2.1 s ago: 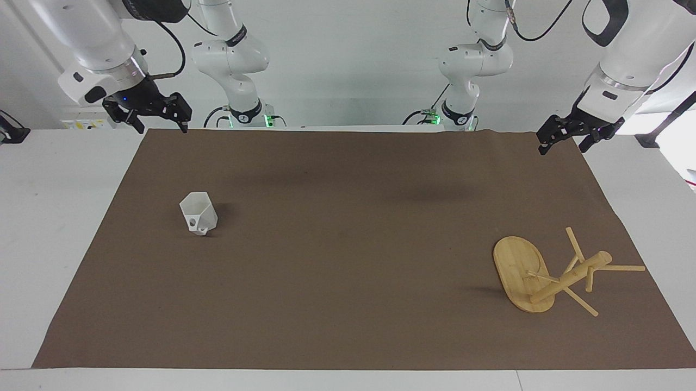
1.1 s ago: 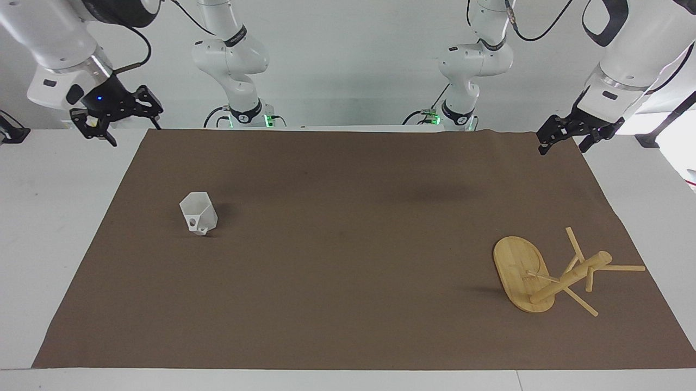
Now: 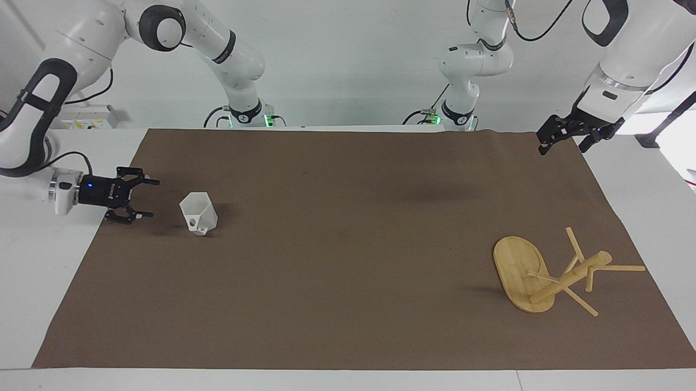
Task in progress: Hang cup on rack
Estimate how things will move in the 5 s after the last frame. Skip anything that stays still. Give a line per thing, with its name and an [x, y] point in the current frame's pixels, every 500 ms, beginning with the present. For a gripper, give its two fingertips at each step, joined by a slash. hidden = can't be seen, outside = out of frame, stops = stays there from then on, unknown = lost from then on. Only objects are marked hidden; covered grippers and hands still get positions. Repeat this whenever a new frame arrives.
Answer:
white faceted cup: [198, 213] [198, 213] [198, 213] [198, 213] [198, 213] [198, 213] [206, 213] [251, 222] [315, 229] [372, 220] [403, 203]
robot's left gripper: [543, 151]/[580, 148] [543, 151]/[580, 148] [543, 151]/[580, 148] [543, 151]/[580, 148] [543, 151]/[580, 148] [543, 151]/[580, 148] [543, 151]/[580, 148] [543, 151]/[580, 148] [543, 151]/[580, 148] [495, 154]/[533, 152] [429, 169]/[465, 166]
robot's right gripper: [154, 214]/[160, 185] [181, 222]/[183, 194] [183, 226]/[187, 199] [188, 228]/[193, 202] [195, 228]/[200, 202] [204, 227]/[207, 202] [216, 225]/[217, 205] [258, 236]/[258, 213] [333, 245]/[334, 220] [377, 243]/[381, 218] [406, 224]/[411, 201]

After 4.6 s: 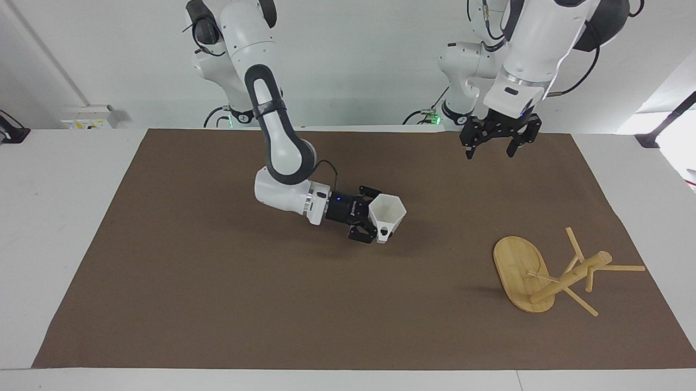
white faceted cup: [387, 216] [410, 198] [409, 199] [408, 201] [407, 202] [407, 208] [418, 213] [447, 218] [470, 220] [479, 222] [487, 224]
robot's left gripper: [474, 156]/[512, 154] [418, 172]/[454, 169] [409, 182]/[444, 179] [409, 196]/[435, 194] [419, 203]/[424, 202] [423, 204]/[425, 204] [427, 207]/[429, 207] [468, 205]/[470, 204] [484, 203]/[485, 203] [494, 206]/[495, 206] [499, 204]/[500, 204]
robot's right gripper: [391, 235]/[394, 211] [413, 217]/[418, 194] [413, 216]/[418, 193] [411, 217]/[417, 194] [410, 218]/[416, 195] [405, 220]/[413, 192] [339, 229]/[349, 201] [235, 223]/[245, 194] [175, 202]/[186, 170] [153, 166]/[177, 138] [141, 133]/[179, 119]

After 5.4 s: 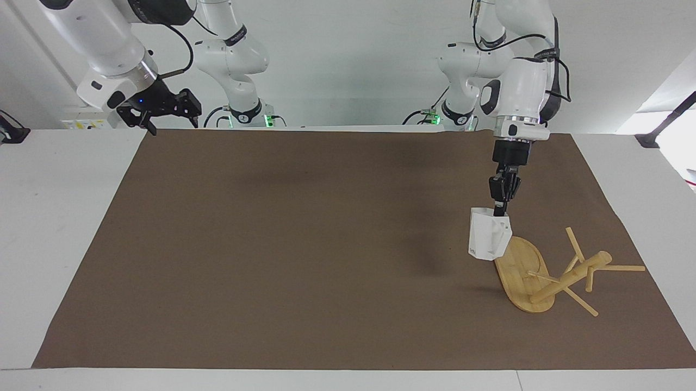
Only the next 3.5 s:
white faceted cup: [489, 234] [494, 250] [509, 263] [518, 268] [524, 269] [529, 274] [535, 284] [534, 285]
robot's left gripper: [499, 216]/[500, 216] [503, 233]/[504, 233] [516, 245]/[516, 245] [524, 250]/[524, 250] [531, 251]/[531, 250] [536, 251]/[537, 249] [536, 250]/[539, 246] [526, 218]/[536, 207]

